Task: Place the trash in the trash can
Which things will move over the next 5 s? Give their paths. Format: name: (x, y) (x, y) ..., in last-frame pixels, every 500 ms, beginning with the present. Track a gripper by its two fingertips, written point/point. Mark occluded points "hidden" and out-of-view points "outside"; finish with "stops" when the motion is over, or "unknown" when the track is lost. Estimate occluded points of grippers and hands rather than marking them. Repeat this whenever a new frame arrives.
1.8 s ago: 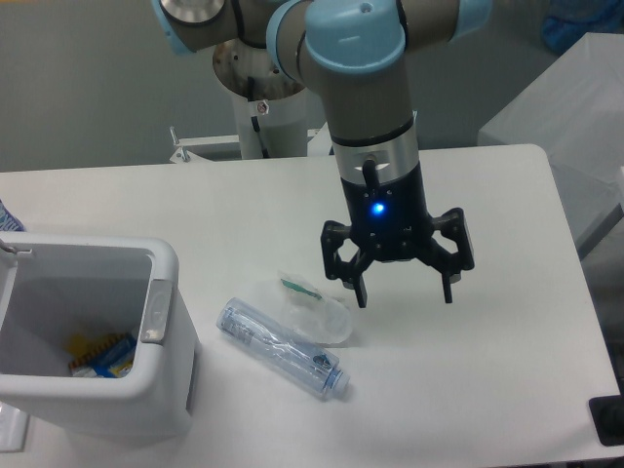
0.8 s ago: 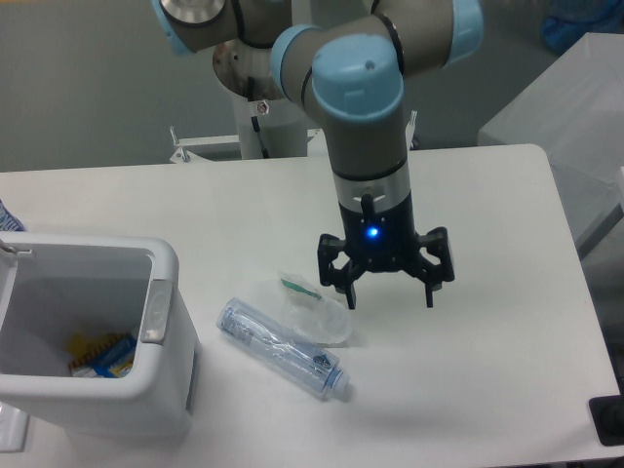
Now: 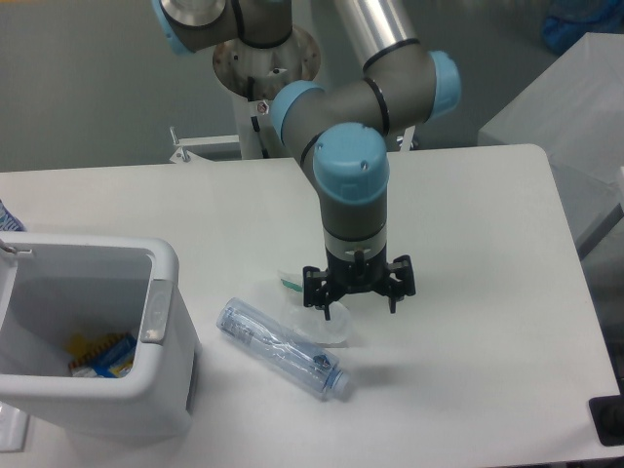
clear plastic wrapper with green stripe: (308, 308) (308, 308) (311, 308) (323, 308) (332, 308) (338, 307) (342, 301) (302, 280) (205, 272) (112, 274) (79, 296)
gripper: (390, 310)/(331, 317) (374, 313)/(319, 318) (364, 316)/(316, 320) (356, 317)/(329, 320) (344, 316)/(340, 317) (348, 306)/(344, 306) (366, 294)/(361, 294) (331, 258)/(325, 257) (229, 246)/(223, 245) (111, 248)/(104, 246) (77, 279)/(63, 274)

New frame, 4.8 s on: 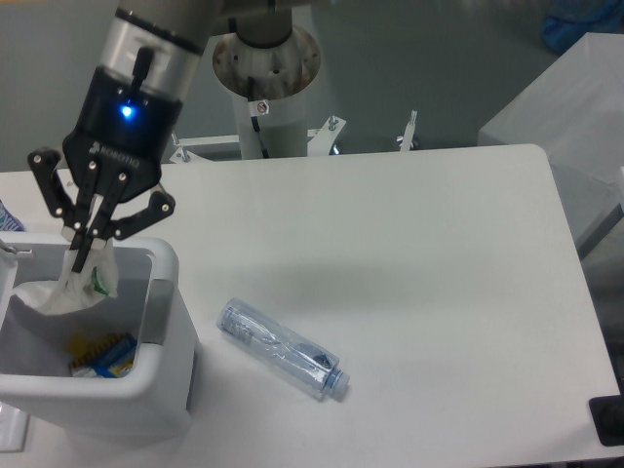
clear plastic wrapper with green stripe: (73, 284) (89, 319) (105, 355) stops
gripper: (80, 267)/(69, 263) (97, 294)/(49, 279) (180, 300)/(101, 283) (328, 301)/(274, 315) (364, 326)/(329, 357) (387, 359)/(359, 398) (389, 366)/(362, 405) (376, 370)/(348, 407) (366, 373)/(342, 404) (357, 376)/(337, 401) (352, 381)/(339, 398)

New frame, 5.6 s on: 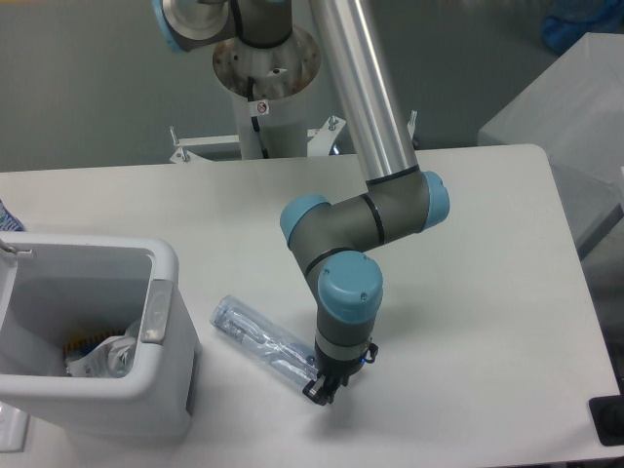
clear plastic bottle: (273, 345) (281, 349) (307, 353) (309, 307) (229, 289) (133, 292) (70, 304) (51, 317) (44, 314) (70, 312) (87, 311)
gripper: (339, 387)/(330, 397) (356, 398)/(346, 409) (399, 394)/(385, 405) (411, 324)/(391, 333) (323, 307)/(299, 314) (161, 327)/(131, 330) (77, 356)/(46, 358) (58, 377)/(29, 377) (49, 369)/(15, 368) (61, 362)/(12, 361) (73, 358)/(22, 357)

